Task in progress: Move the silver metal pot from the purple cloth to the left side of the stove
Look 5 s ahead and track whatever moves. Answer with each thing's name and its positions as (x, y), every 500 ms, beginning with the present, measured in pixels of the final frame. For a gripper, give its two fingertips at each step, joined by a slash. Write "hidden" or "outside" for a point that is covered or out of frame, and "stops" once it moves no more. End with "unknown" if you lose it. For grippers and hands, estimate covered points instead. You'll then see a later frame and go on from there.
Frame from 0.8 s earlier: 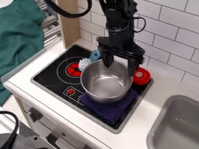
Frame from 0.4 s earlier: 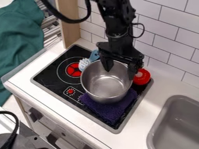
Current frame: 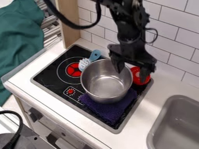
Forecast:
silver metal pot: (107, 81) (107, 81) (110, 81) (106, 79) (86, 78) (66, 76) (55, 74) (49, 71) (52, 65) (57, 64) (57, 64)
black robot gripper: (119, 73)/(142, 82) (121, 88)/(144, 98) (121, 99)/(138, 107) (120, 95)/(129, 100) (103, 90)/(111, 93) (87, 84)/(93, 87) (76, 81)/(80, 83) (67, 77)/(72, 79) (68, 74)/(74, 76) (72, 71)/(83, 74) (78, 62)/(97, 69)

